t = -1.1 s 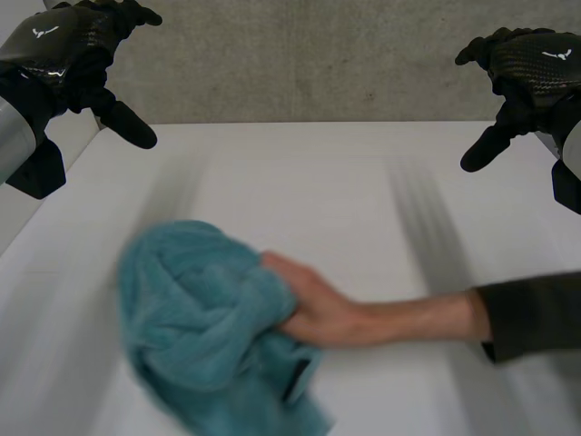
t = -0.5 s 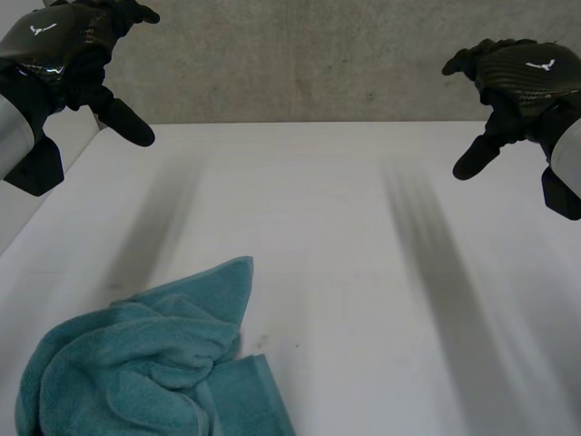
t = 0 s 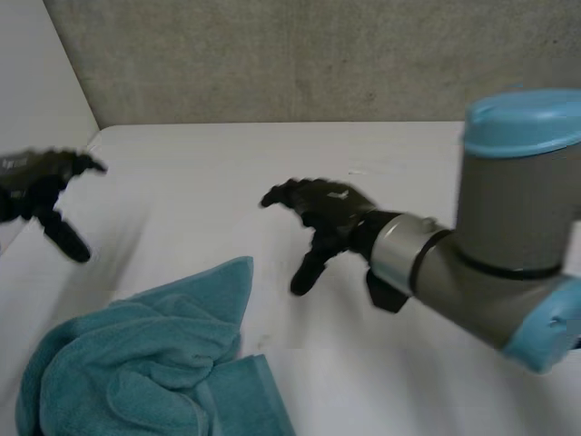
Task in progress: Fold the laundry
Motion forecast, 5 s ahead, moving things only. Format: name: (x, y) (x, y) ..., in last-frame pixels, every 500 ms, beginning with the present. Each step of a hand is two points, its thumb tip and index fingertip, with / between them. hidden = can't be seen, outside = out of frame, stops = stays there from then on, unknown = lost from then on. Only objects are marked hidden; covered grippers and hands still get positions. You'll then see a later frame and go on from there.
teal towel: (153, 368) (162, 353) (226, 262) (344, 132) (363, 159) (382, 135) (383, 159) (319, 209) (287, 197) (287, 212) (334, 275)
left robot hand: (85, 258)/(105, 170) (71, 320)/(97, 256) (122, 171)/(129, 162) (171, 121)/(180, 101) (245, 237)/(262, 160) (236, 228)/(248, 169) (176, 169)/(177, 156) (178, 146)/(180, 131) (182, 75)/(192, 71) (181, 65)/(197, 71) (169, 208)/(173, 193)
right robot hand: (296, 291)/(261, 204) (233, 330)/(201, 264) (291, 147)/(279, 128) (379, 63)/(368, 39) (401, 77)/(390, 50) (452, 23)/(440, 9) (483, 57)/(484, 32) (448, 196)/(442, 126) (412, 263)/(403, 189) (377, 291)/(365, 222) (447, 277)/(413, 238)

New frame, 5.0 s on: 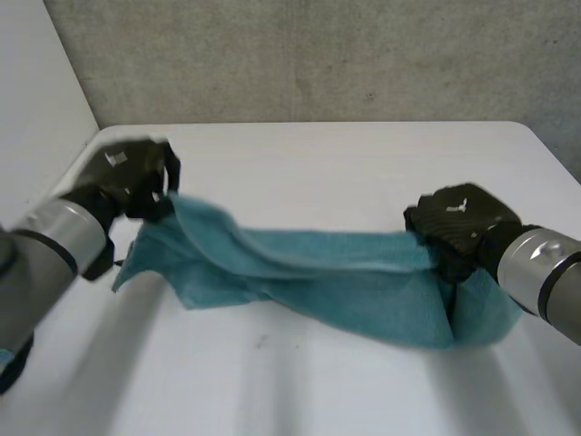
teal towel: (334, 275) (361, 295) (361, 291) (345, 224) (299, 102) (311, 190) (327, 200) (331, 208) (331, 215) stops
left robot hand: (169, 208)/(173, 193) (181, 227)/(185, 213) (184, 237)/(187, 223) (188, 237)/(191, 223) outside (158, 207)/(157, 187) (173, 240)/(171, 210) (158, 267)/(169, 219) (141, 284)/(162, 222) (151, 279)/(168, 225) (154, 277)/(170, 226)
right robot hand: (447, 277)/(413, 238) (454, 305)/(428, 251) (506, 305)/(483, 249) (534, 271)/(510, 243) outside (474, 220)/(468, 197) (512, 223)/(510, 203) (531, 219)/(529, 201) (528, 224)/(526, 206) (526, 228)/(524, 210) (526, 229)/(524, 211)

